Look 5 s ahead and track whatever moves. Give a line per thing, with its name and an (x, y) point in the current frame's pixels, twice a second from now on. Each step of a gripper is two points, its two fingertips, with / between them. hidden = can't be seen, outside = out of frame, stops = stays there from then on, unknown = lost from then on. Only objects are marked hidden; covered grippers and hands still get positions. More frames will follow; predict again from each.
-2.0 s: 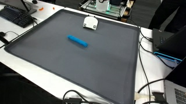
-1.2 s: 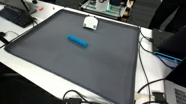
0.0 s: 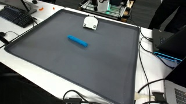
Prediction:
white dough cutter: (90, 23) (90, 23) (90, 23) (90, 23) (90, 23) (90, 23) (90, 23) (88, 22) (87, 19) (88, 15) (89, 15)
gripper: (96, 7)/(96, 11) (94, 12)/(93, 18) (92, 16)/(91, 22) (92, 18)/(90, 24) (92, 20)/(90, 25) (92, 22)/(90, 26) (91, 25)/(90, 26) (89, 25)/(89, 25) (87, 22)/(87, 22) (90, 18)/(90, 18) (91, 19)/(91, 19)

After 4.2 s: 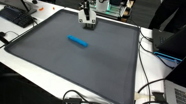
white dough cutter: (87, 17) (89, 15) (89, 16) (89, 18) (89, 20) (86, 27) (83, 33) (81, 39) (79, 41) (79, 43) (80, 43)
gripper: (88, 20)/(88, 20) (90, 18)/(91, 18) (90, 20)/(91, 20) (89, 21)/(90, 21) (90, 22)/(91, 22) (90, 29)/(90, 29) (85, 35)/(85, 35) (82, 39)/(83, 39) (81, 41)/(82, 41) (81, 43)/(81, 43) (81, 43)/(82, 43)

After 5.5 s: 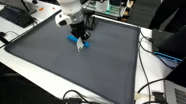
white dough cutter: (81, 44) (84, 43) (83, 41) (78, 39) (77, 38) (77, 39) (77, 40) (78, 40) (78, 40) (79, 40) (74, 37)
gripper: (83, 43)/(84, 43) (87, 42)/(87, 42) (85, 41)/(86, 41) (79, 38)/(80, 39) (78, 38)/(78, 38) (78, 38)/(79, 39) (79, 39)/(79, 39) (80, 40)/(80, 40) (81, 40)/(82, 40) (81, 40)/(81, 40) (76, 36)/(77, 37)

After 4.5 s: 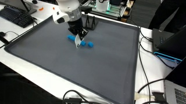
white dough cutter: (79, 40) (74, 37) (73, 36) (74, 36) (74, 37) (75, 38) (75, 38) (76, 37) (74, 35) (72, 34) (71, 32)
gripper: (81, 40)/(81, 40) (76, 36)/(76, 36) (74, 35)/(74, 35) (75, 36)/(76, 36) (76, 37)/(77, 37) (77, 38)/(77, 38) (77, 38)/(77, 38) (78, 37)/(78, 37) (77, 35)/(77, 35) (72, 32)/(73, 33) (72, 32)/(73, 33)

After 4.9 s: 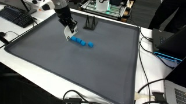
white dough cutter: (71, 32) (72, 33) (73, 34) (74, 35) (75, 35) (76, 33) (77, 29) (80, 26) (85, 19) (89, 16) (91, 15)
gripper: (72, 32)/(72, 32) (73, 34)/(73, 34) (74, 34)/(75, 34) (75, 35)/(75, 35) (77, 36)/(77, 36) (77, 35)/(77, 35) (79, 31)/(79, 31) (80, 26)/(81, 26) (87, 20)/(87, 21) (91, 17)/(91, 17) (92, 17)/(92, 17)

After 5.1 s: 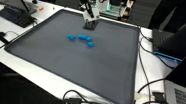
white dough cutter: (91, 15) (91, 17) (90, 19) (90, 20) (89, 21) stops
gripper: (93, 17)/(93, 17) (92, 19)/(92, 19) (91, 21)/(91, 22) (91, 23)/(91, 23) (90, 24)/(90, 24) (89, 24)/(89, 24) (89, 24)/(89, 24) (88, 24)/(88, 25) (89, 25)/(89, 25) (89, 25)/(88, 26) (88, 22)/(86, 25)

